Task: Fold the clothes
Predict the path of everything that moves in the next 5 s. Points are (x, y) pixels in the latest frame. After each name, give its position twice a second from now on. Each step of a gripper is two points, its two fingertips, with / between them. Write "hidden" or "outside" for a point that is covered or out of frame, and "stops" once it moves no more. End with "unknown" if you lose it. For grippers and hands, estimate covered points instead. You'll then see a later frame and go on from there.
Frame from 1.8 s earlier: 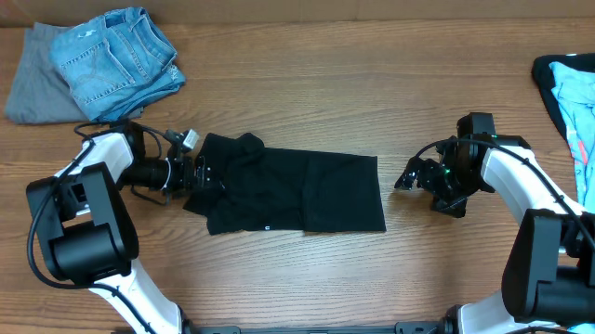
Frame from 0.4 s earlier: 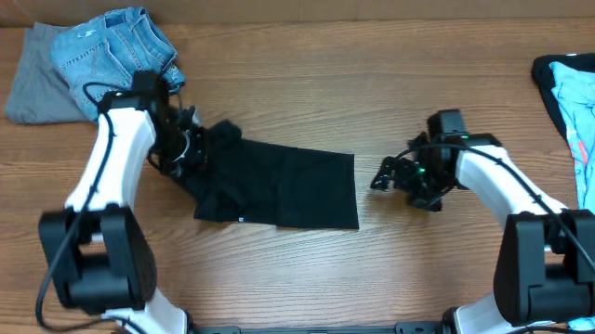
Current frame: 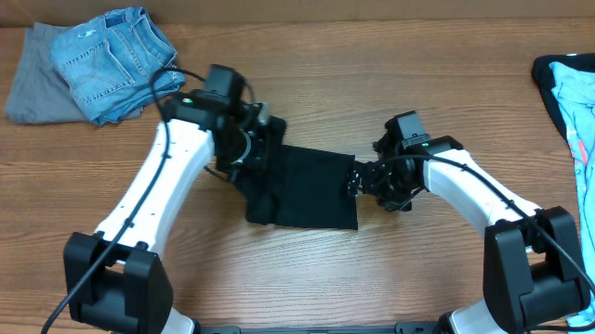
black garment with white logo: (296, 182) (305, 189) (306, 186) (306, 186) (306, 186) (307, 187) (314, 190) (328, 199) (334, 203) stops
robot's left gripper: (268, 167)/(270, 167) (301, 176)/(306, 177) (309, 176)/(324, 179) (225, 161)/(270, 154) (219, 186)/(264, 180) (218, 187)/(263, 181) (218, 188)/(263, 182) (218, 188)/(263, 181) (218, 187)/(263, 181) (219, 187)/(263, 181) (225, 186)/(269, 181)
robot's right gripper: (343, 192)/(380, 203) (337, 192)/(374, 203) (374, 169)/(406, 192) (351, 168)/(380, 182) (321, 196)/(346, 205) (326, 206)/(326, 206) (354, 218)/(354, 218) (369, 225)/(369, 225) (363, 198)/(408, 210) (361, 163)/(363, 164) (363, 175)/(368, 176)

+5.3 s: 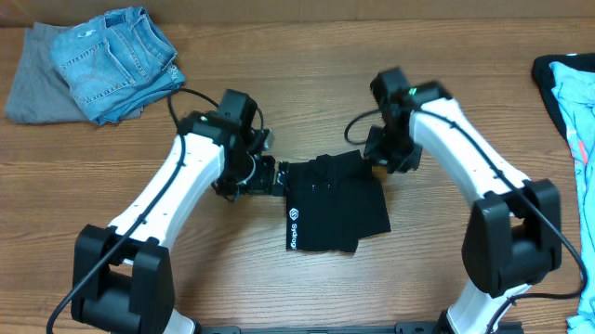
black garment with white logo: (335, 203) (332, 197) (326, 186) (321, 174) (247, 94) (170, 23) (150, 25) (117, 47) stops
robot's left gripper: (247, 192)/(289, 192) (272, 204)/(307, 204) (299, 206)/(321, 203) (292, 175)/(295, 174) (220, 91)/(224, 91) (139, 8)/(144, 8) (117, 11)/(122, 10) (70, 82)/(92, 71) (40, 57)/(77, 36) (116, 34)/(121, 32) (131, 57)/(152, 49)
robot's right gripper: (376, 162)/(393, 166) (376, 131)/(425, 146) (376, 132)/(426, 147) (376, 136)/(426, 151) (377, 139)/(427, 153) (376, 136)/(425, 151) (378, 142)/(428, 157) stops

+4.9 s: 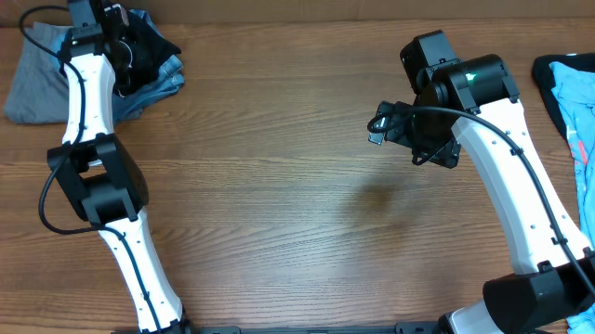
robot's left gripper: (137, 59)/(147, 55) (81, 19)/(129, 2) (105, 70)/(154, 52) (112, 119)/(168, 111) (145, 162)/(193, 157) (152, 162)/(196, 152) stops
robot's right gripper: (378, 142)/(428, 158) (367, 143)/(417, 158) (378, 180)/(438, 191) (413, 193)/(475, 206) (415, 187)/(478, 201) (415, 187)/(478, 201) (474, 178)/(532, 210) (592, 246)/outside outside outside (580, 239)/outside

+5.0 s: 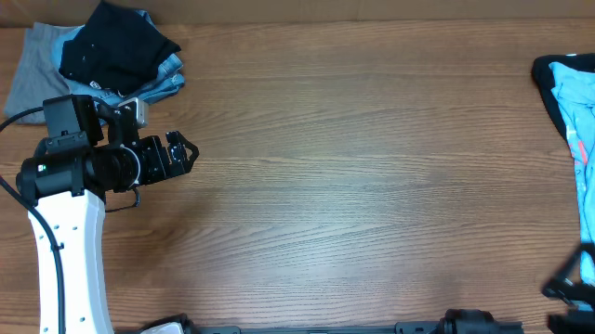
robot's left gripper: (155, 166)/(196, 151) (155, 166)/(196, 152) (155, 166)/(196, 152) (155, 166)/(196, 152) (155, 166)/(196, 152) (155, 166)/(196, 152) (155, 166)/(196, 152) (166, 178)/(212, 175) (187, 193)/(232, 202) (170, 190)/(217, 194) (169, 197)/(215, 196)
robot's right gripper: (580, 239)/outside (463, 191)/(514, 194) (440, 184)/(489, 176) (429, 184)/(476, 176) (419, 189)/(462, 185) stops

